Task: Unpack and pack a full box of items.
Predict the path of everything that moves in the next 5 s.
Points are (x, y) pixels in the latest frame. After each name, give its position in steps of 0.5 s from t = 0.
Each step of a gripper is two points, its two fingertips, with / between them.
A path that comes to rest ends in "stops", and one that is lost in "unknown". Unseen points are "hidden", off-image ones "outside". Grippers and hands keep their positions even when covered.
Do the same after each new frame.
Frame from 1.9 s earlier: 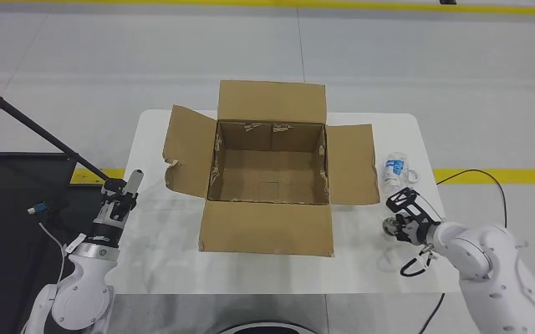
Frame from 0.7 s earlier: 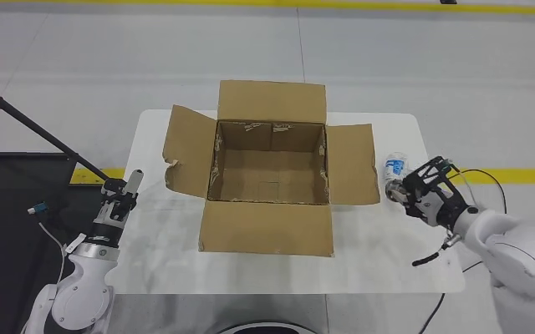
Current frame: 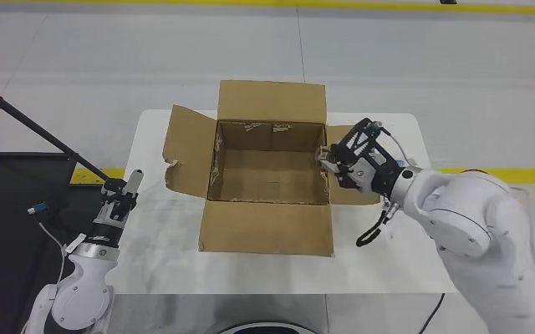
round metal flange: (325, 155) (271, 161) (267, 166) (264, 170) (261, 175) stops
robot's right gripper: (321, 160)/(329, 152) (268, 162)/(274, 154) (257, 173)/(263, 166) (255, 175)/(261, 168) (253, 179)/(266, 164) (242, 187)/(269, 152) (287, 186)/(329, 143) (411, 158)/(461, 150) (395, 173)/(438, 165) (383, 181)/(423, 172) (381, 180)/(411, 174)

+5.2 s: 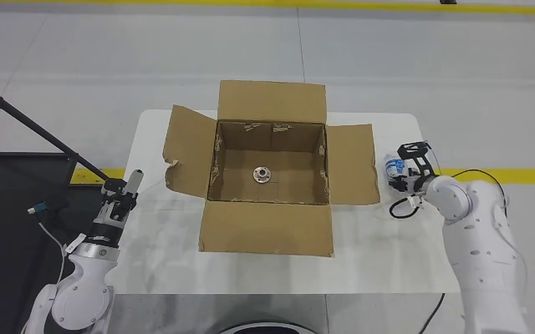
plastic bottle with blue label: (396, 179) (406, 173) (396, 164) (374, 153) (343, 154) (311, 159) (278, 164) (277, 168) stops
robot's right gripper: (383, 179)/(408, 174) (385, 177)/(411, 172) (400, 164)/(429, 155) (363, 160)/(394, 139) (292, 150)/(319, 124) (263, 163)/(284, 140) (269, 174)/(288, 154) (268, 179)/(286, 159) (263, 186)/(291, 153) (279, 183)/(314, 139) (372, 147)/(420, 121)

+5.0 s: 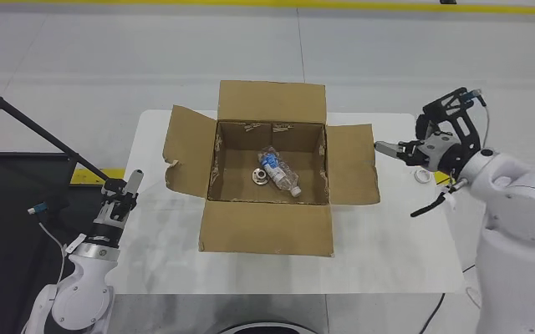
white tape roll: (423, 176) (423, 176) (423, 176) (423, 176) (423, 176) (423, 176) (423, 176) (422, 176) (421, 175) (411, 130) (367, 129)
robot's right gripper: (372, 147)/(420, 121) (394, 144)/(440, 124) (420, 136)/(464, 141) (428, 162)/(468, 172) (427, 169)/(448, 175) (422, 173)/(441, 177) (419, 175)/(437, 180) (419, 176)/(432, 180) (423, 178)/(424, 179) (418, 131)/(419, 131) (369, 124)/(370, 124)

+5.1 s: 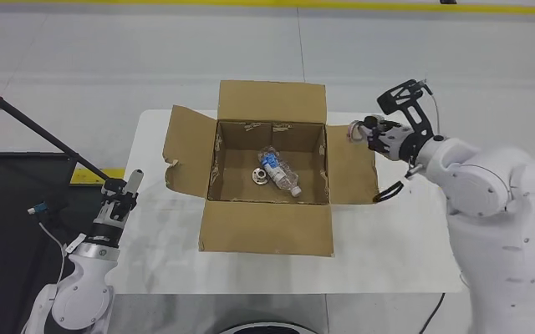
white tape roll: (357, 131) (321, 137) (298, 146) (296, 157) (296, 166) (302, 166) (307, 164) stops
robot's left gripper: (116, 182)/(138, 172) (116, 182)/(138, 172) (116, 182)/(138, 172) (116, 182)/(138, 172) (116, 182)/(138, 172) (118, 176)/(142, 166) (138, 169)/(167, 165) (165, 169)/(195, 173) (187, 172)/(221, 184) (210, 172)/(247, 183) (217, 173)/(255, 183)
robot's right gripper: (359, 126)/(359, 126) (309, 128)/(310, 127) (300, 144)/(300, 143) (297, 158)/(298, 157) (289, 167)/(299, 155) (285, 168)/(300, 149) (293, 168)/(330, 128) (328, 169)/(358, 131) (341, 165)/(367, 131) (397, 149)/(397, 135) (382, 151)/(383, 151)

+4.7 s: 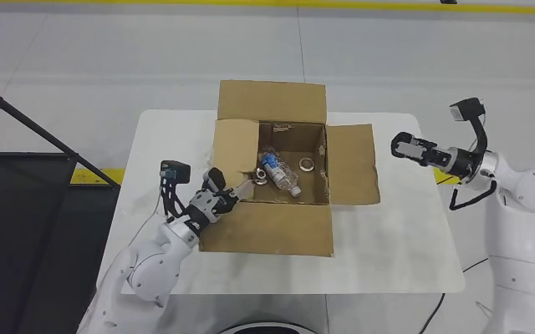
cardboard box: (275, 168) (275, 168) (274, 168) (270, 168) (269, 168) (269, 168) (269, 168) (269, 168) (269, 163) (269, 157) (269, 155)
robot's left gripper: (215, 172)/(253, 183) (218, 173)/(256, 183) (211, 171)/(249, 180) (155, 175)/(181, 175) (182, 219)/(203, 238) (198, 236)/(209, 262) (204, 244)/(208, 271) (212, 246)/(211, 271) (214, 237)/(203, 254) (217, 199)/(210, 200) (220, 179)/(216, 165)
robot's right gripper: (398, 146)/(393, 141) (372, 154)/(374, 154) (357, 159)/(356, 151) (334, 161)/(334, 145) (302, 148)/(316, 132) (294, 148)/(311, 134) (293, 149)/(310, 135) (292, 148)/(310, 135) (325, 121)/(332, 114) (326, 121)/(334, 114) (339, 88)/(345, 101)

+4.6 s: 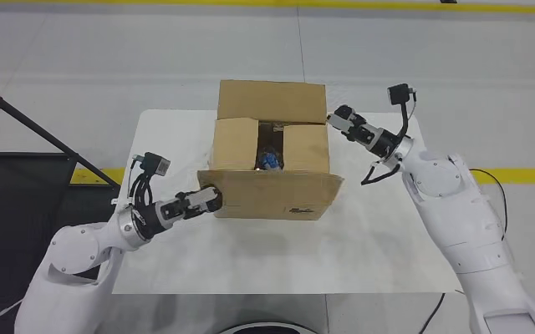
cardboard box: (269, 156) (269, 155) (269, 154) (269, 154) (269, 162) (269, 170) stops
robot's left gripper: (219, 194)/(212, 191) (220, 178)/(218, 163) (221, 174)/(227, 158) (221, 173)/(229, 158) (222, 172)/(231, 158) (225, 173)/(237, 159) (228, 174)/(242, 162) (232, 176)/(248, 165) (230, 172)/(246, 160) (183, 162)/(185, 141) (177, 165)/(179, 145)
robot's right gripper: (329, 118)/(336, 113) (335, 85)/(343, 102) (319, 87)/(329, 110) (322, 83)/(322, 107) (336, 85)/(324, 106) (335, 100)/(321, 121) (327, 111)/(315, 133) (325, 127)/(313, 147) (325, 132)/(314, 153) stops

